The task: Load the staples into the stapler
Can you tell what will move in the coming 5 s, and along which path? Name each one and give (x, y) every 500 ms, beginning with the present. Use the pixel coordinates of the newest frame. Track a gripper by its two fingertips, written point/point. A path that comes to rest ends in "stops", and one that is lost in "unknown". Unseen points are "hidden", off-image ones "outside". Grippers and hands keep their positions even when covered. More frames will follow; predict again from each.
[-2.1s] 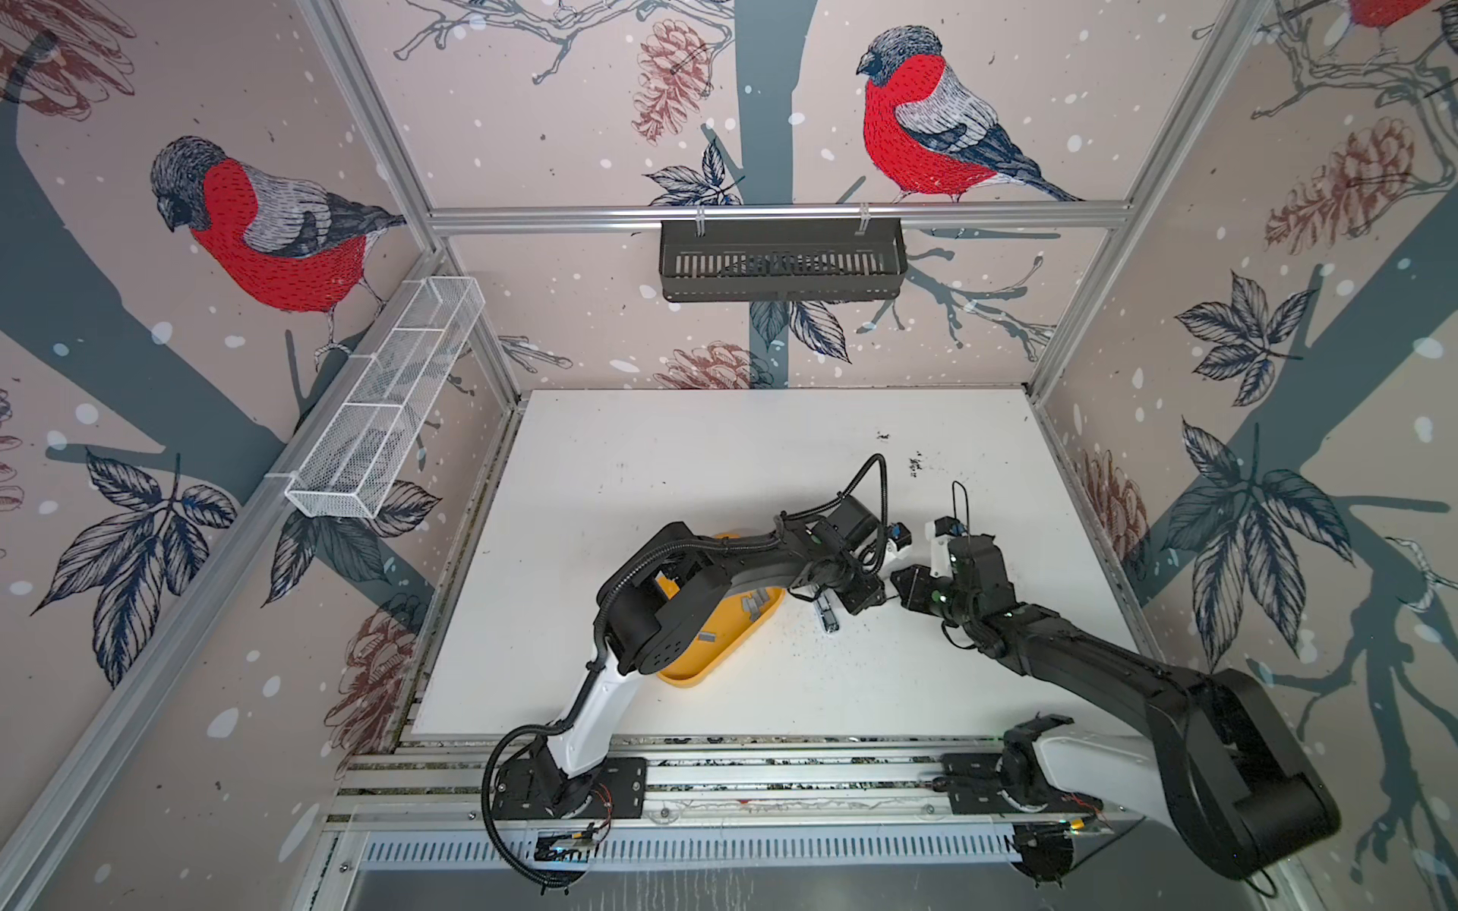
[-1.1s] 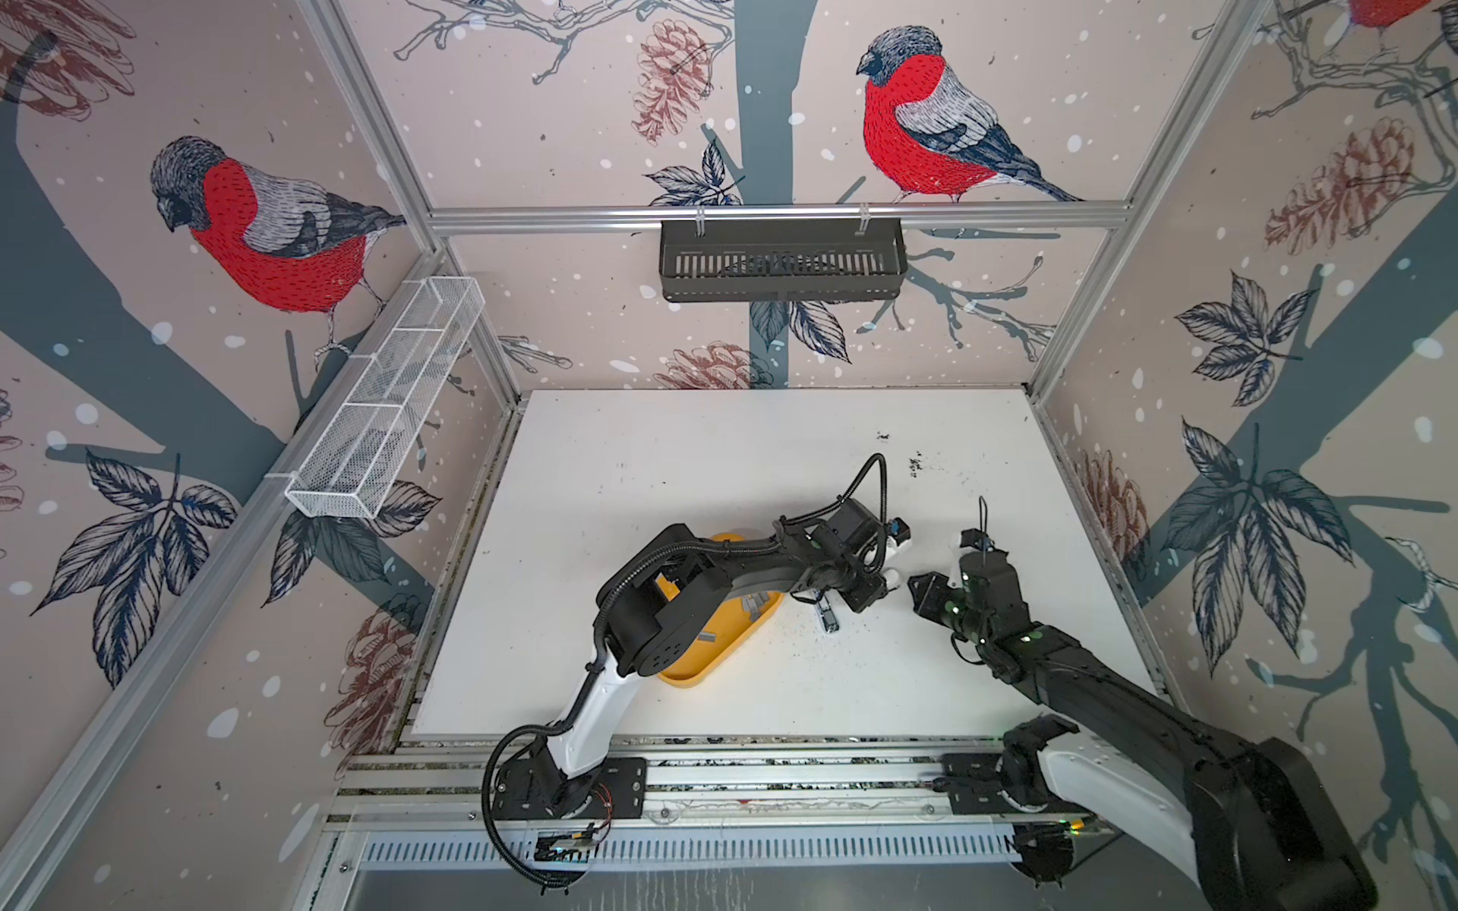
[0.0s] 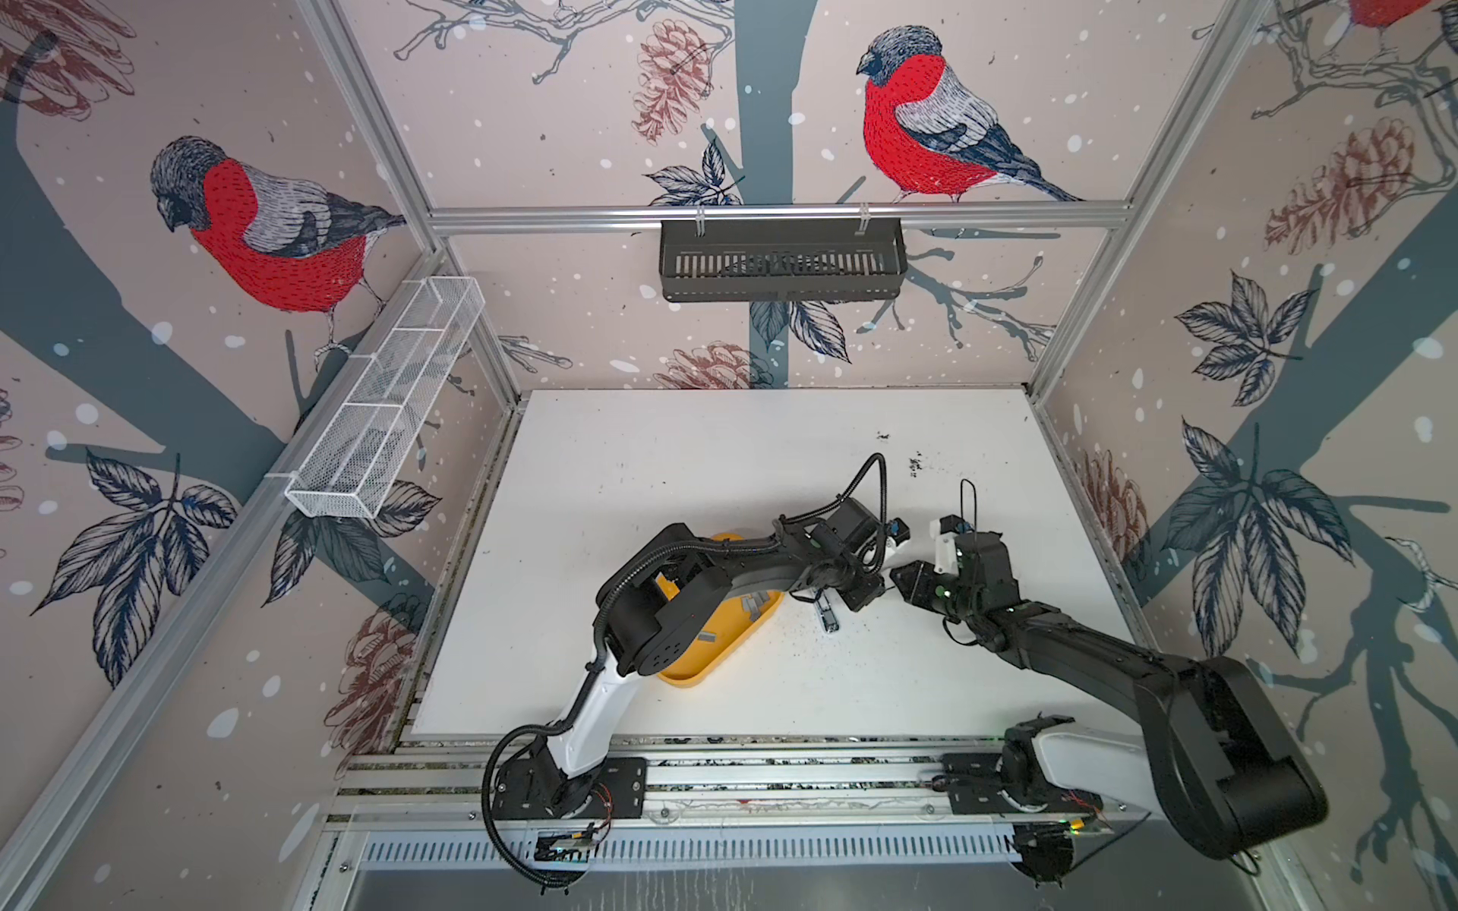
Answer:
robot's left gripper: (873, 584)/(881, 595) (871, 583)/(879, 594) (871, 583)/(879, 594) (870, 583)/(878, 594) (867, 583)/(876, 594) (856, 578)/(870, 594) (833, 559)/(855, 579) (813, 547)/(843, 564) (809, 558)/(840, 573) (816, 572)/(843, 586) (820, 577)/(849, 592)
robot's right gripper: (892, 574)/(900, 577) (889, 570)/(896, 573) (888, 572)/(895, 574) (887, 573)/(894, 576) (889, 576)/(900, 579) (893, 579)/(905, 582) (865, 605)/(880, 604) (837, 634)/(856, 629) (823, 634)/(846, 631) (843, 620)/(862, 619) (841, 636)/(865, 633)

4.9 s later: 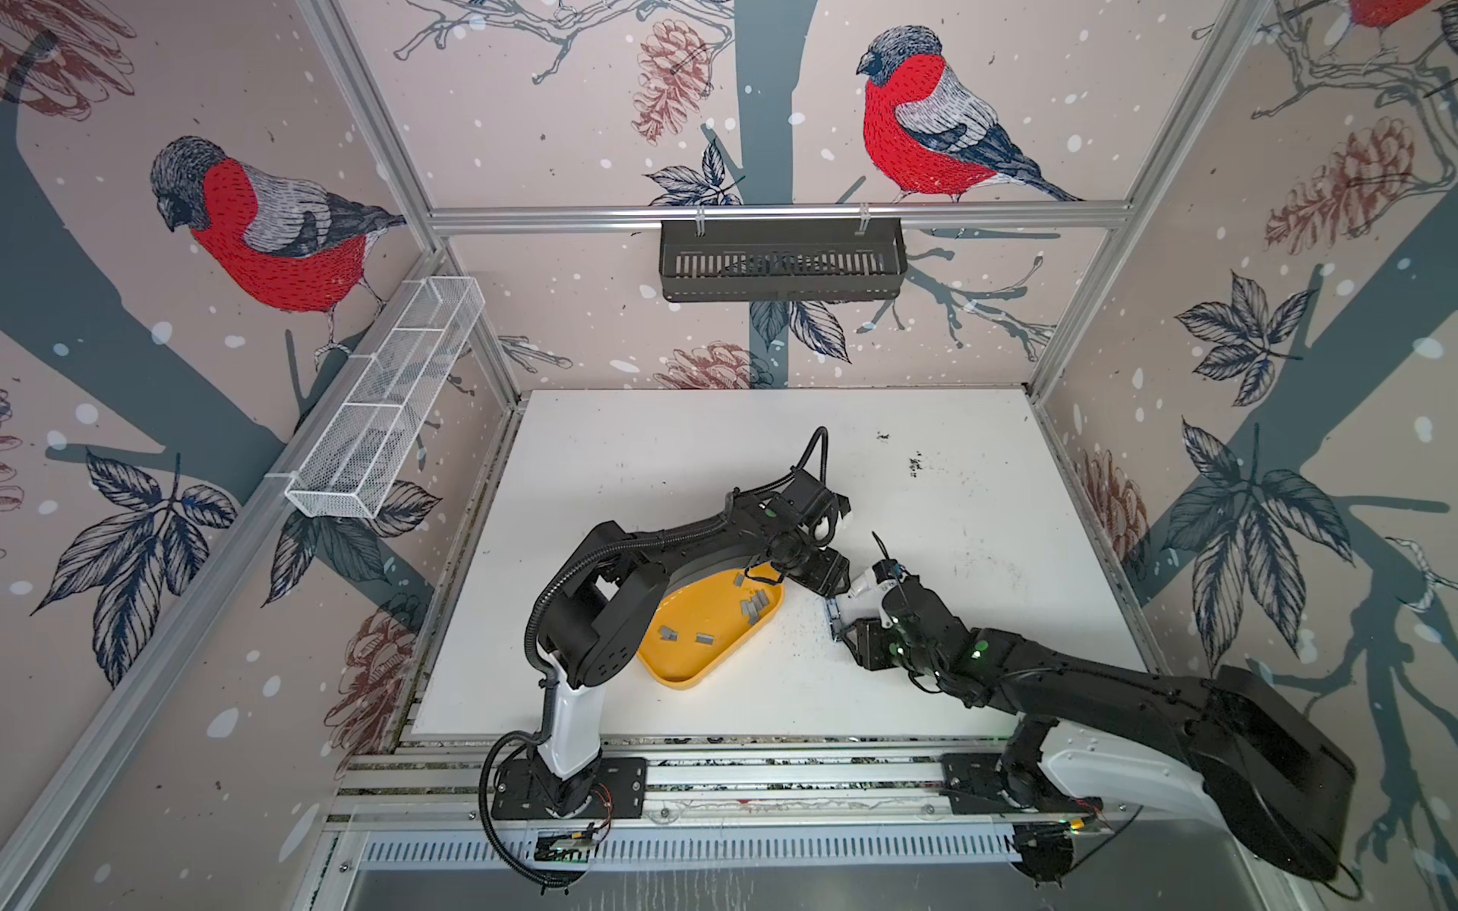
robot's left gripper: (820, 574)/(848, 589) (816, 570)/(849, 586) (819, 565)/(850, 580) (814, 571)/(845, 586) (808, 602)/(841, 615) (806, 607)/(838, 618) (806, 607)/(837, 618) (806, 623)/(837, 636) (818, 624)/(851, 631) (828, 625)/(860, 628) (842, 615)/(870, 618)
robot's right gripper: (841, 633)/(864, 631) (830, 640)/(856, 635) (839, 633)/(862, 631) (855, 619)/(870, 619) (857, 619)/(866, 620) (852, 606)/(860, 607) (855, 612)/(860, 612) (862, 611)/(863, 611) (884, 620)/(885, 620) stops

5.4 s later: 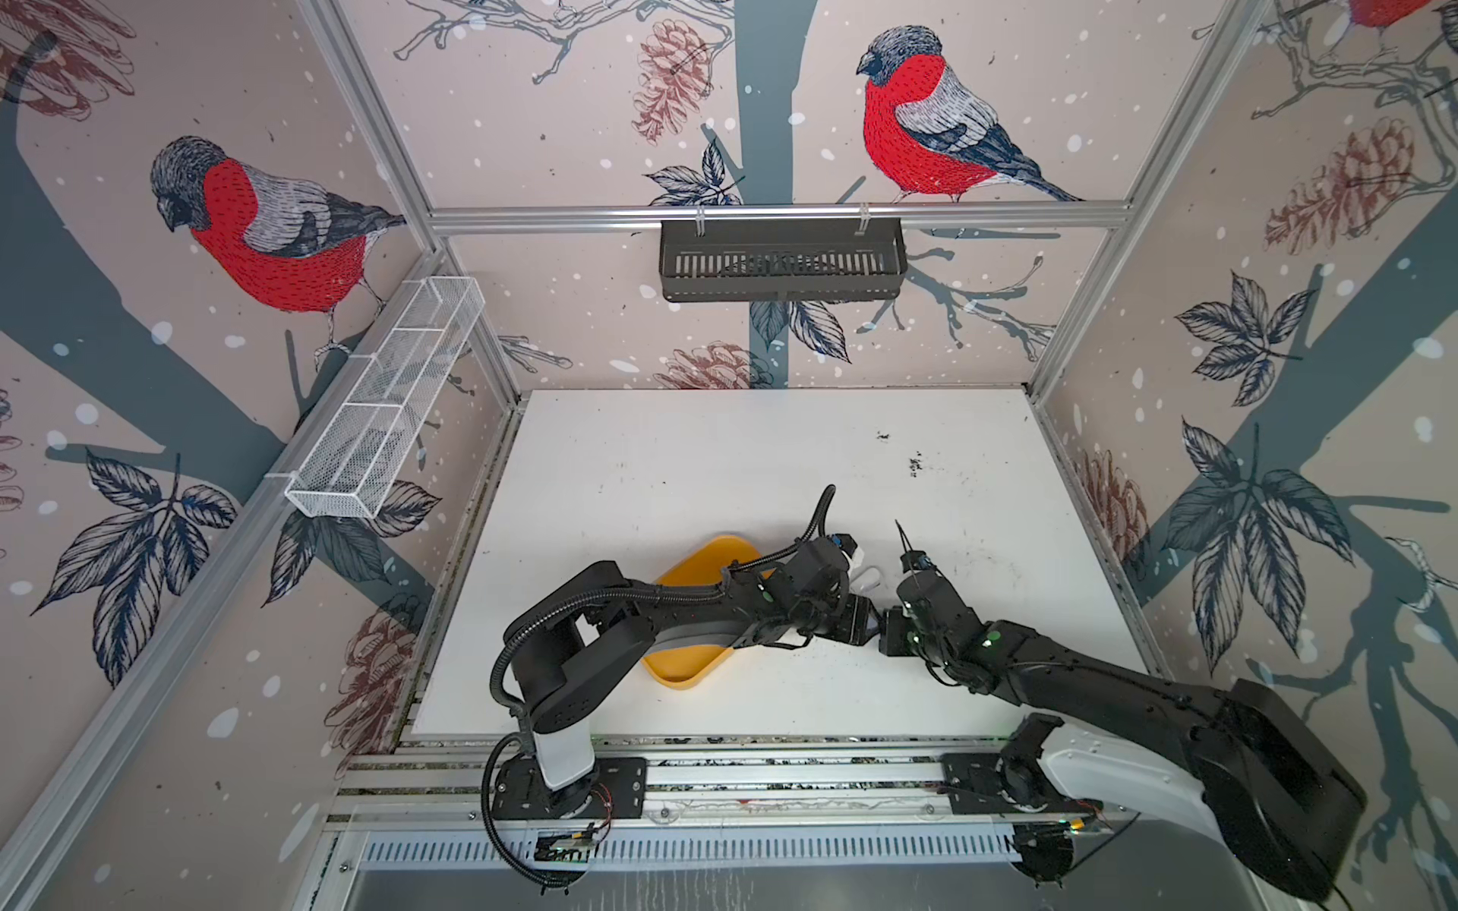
robot's left gripper: (856, 620)/(883, 625) (855, 615)/(880, 626) (847, 614)/(872, 643) (848, 614)/(866, 642) (849, 626)/(858, 641) (847, 617)/(854, 628) (850, 609)/(858, 620) (853, 605)/(861, 617) (854, 607)/(862, 619) (851, 615)/(859, 627) (840, 628)/(849, 641)
robot's right gripper: (882, 620)/(883, 620) (877, 619)/(887, 619) (889, 617)/(900, 619) (899, 613)/(907, 614) (898, 613)/(906, 615) (890, 601)/(905, 610) (872, 596)/(891, 609) (863, 590)/(878, 602) (866, 590)/(873, 596) (873, 575)/(896, 590) (919, 529)/(965, 548)

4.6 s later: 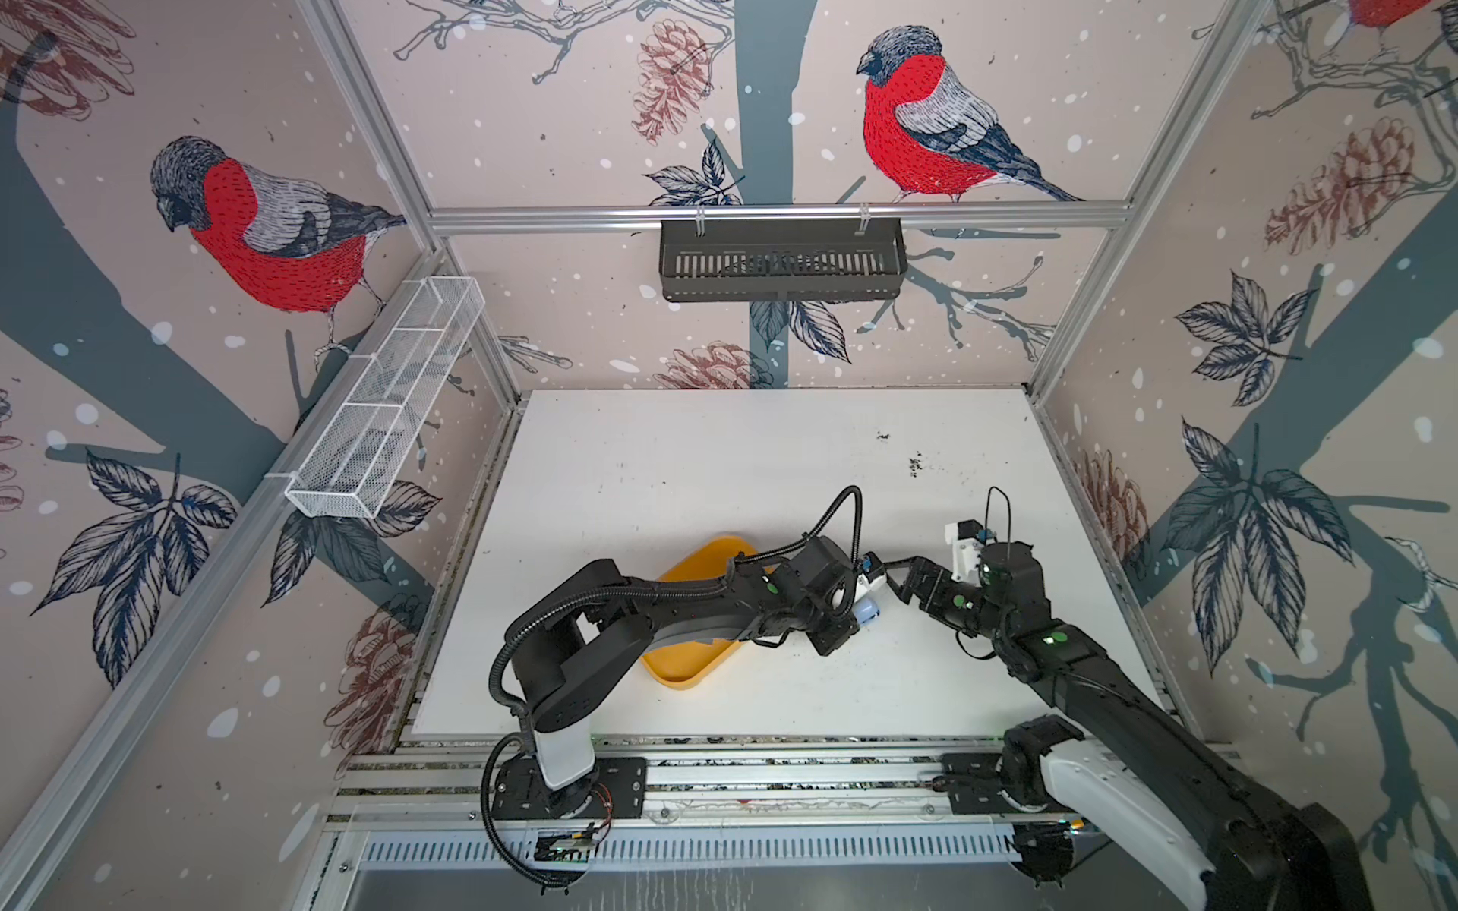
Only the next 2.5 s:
robot's left gripper: (848, 619)/(856, 630) (838, 624)/(851, 644) (826, 560)/(863, 605) (649, 474)/(702, 484) (579, 513)/(634, 513) (571, 514)/(625, 513)
robot's right gripper: (881, 568)/(913, 587) (929, 519)/(978, 538) (963, 500)/(1019, 519) (965, 526)/(1023, 536) (960, 502)/(1018, 509) (960, 502)/(1018, 510)

